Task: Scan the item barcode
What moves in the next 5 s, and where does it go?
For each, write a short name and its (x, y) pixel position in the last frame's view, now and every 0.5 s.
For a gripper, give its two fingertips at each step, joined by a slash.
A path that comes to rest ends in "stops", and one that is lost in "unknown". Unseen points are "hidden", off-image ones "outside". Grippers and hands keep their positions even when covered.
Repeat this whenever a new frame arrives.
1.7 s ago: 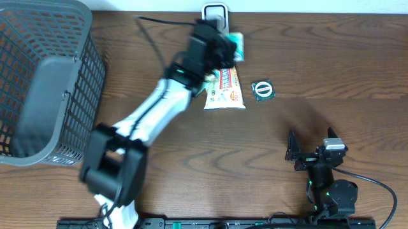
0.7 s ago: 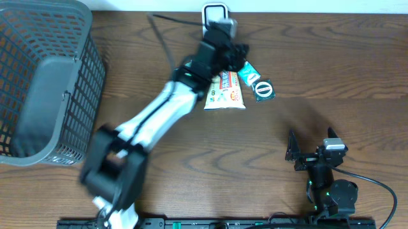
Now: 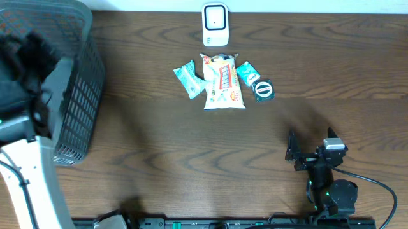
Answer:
small orange tissue pack: hidden hidden hidden hidden hidden hidden (26, 87) (75, 24) (210, 42) (240, 70) (273, 57)
robot's left gripper: (10, 71)/(39, 43) (17, 133)/(34, 102) (42, 150)/(56, 121) (39, 157)/(53, 128) (50, 163)/(61, 142) (53, 147)/(54, 145) outside (92, 3)/(94, 2) (213, 29)/(214, 29) (237, 58)/(249, 55) (226, 68)/(242, 66)

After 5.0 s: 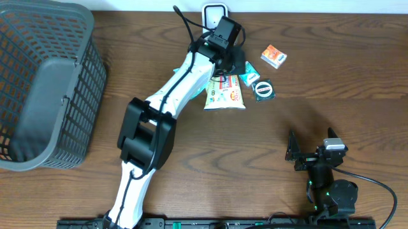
robot's left gripper: (226, 68)/(242, 66) (154, 54)/(185, 53) (28, 103)/(65, 72) (30, 112)/(65, 80) stops
robot's right gripper: (291, 131)/(326, 129) (292, 131)/(326, 129) (292, 131)/(326, 129) (291, 131)/(326, 129) (292, 131)/(326, 129) (292, 131)/(326, 129) (292, 131)/(326, 129) (288, 130)/(322, 126) (290, 137)/(317, 120) (341, 135)/(379, 111) (278, 46)/(312, 30)

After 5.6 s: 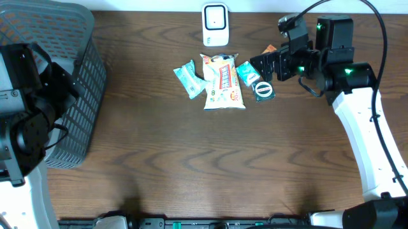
small teal tissue pack: (248, 73) (248, 73) (248, 73) (248, 73) (248, 73) (248, 73) (248, 73) (248, 73) (252, 69) (257, 64) (258, 61)
robot's right gripper: (252, 60)/(279, 48) (249, 70)/(276, 59) (237, 67)/(264, 55) (236, 82)/(263, 74) (238, 64)/(262, 54) (253, 56)/(269, 50) (244, 60)/(256, 54) (248, 70)/(255, 68) (244, 69)/(244, 69) (264, 57)/(264, 57) (261, 58)/(261, 58)

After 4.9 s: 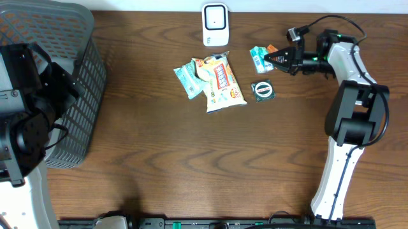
small teal tissue pack: (261, 60) (245, 64) (235, 66) (234, 64) (233, 64) (226, 66) (212, 48) (206, 6) hidden hidden hidden
robot's right gripper: (265, 57)/(265, 57) (245, 62)/(245, 62) (238, 64)/(238, 64) (237, 62)/(237, 62) (236, 61)/(236, 61) (229, 64)/(229, 64) (215, 45)/(215, 45) (212, 1)/(212, 1) (227, 8)/(227, 8) (220, 13)/(220, 13) (277, 5)/(277, 5)

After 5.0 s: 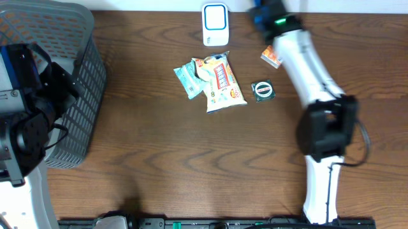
small teal tissue pack: hidden (366, 55) (375, 65) (375, 65) (375, 65) (375, 65) (375, 65) (375, 65) (375, 65) (375, 65) hidden
small orange tissue pack: (273, 57) (273, 57) (273, 57) (273, 57) (273, 57) (273, 57) (289, 68) (295, 72) (295, 72) hidden hidden
robot's right gripper: (277, 5)/(277, 5) (371, 44)/(386, 44) (354, 45)/(379, 50) (287, 35)/(302, 35) (258, 51)/(268, 48) (263, 54)/(270, 53) (284, 69)/(291, 67) (265, 72)/(284, 71) (275, 52)/(277, 53) (284, 72)/(284, 72) (318, 83)/(318, 83)

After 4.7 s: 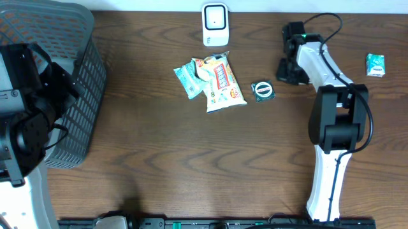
small orange tissue pack: hidden hidden (311, 75) (311, 75) (309, 75) (291, 67) (261, 51) (247, 49) (243, 51) (233, 49) (222, 31)
robot's right gripper: (295, 83)/(295, 83) (321, 71)/(328, 74) (323, 65)/(343, 77) (313, 72)/(323, 81) (313, 77)/(315, 80) (295, 67)/(295, 67) (256, 52)/(256, 52) (252, 51)/(252, 51) (246, 53)/(246, 53) (239, 52)/(239, 52) (224, 35)/(224, 35)

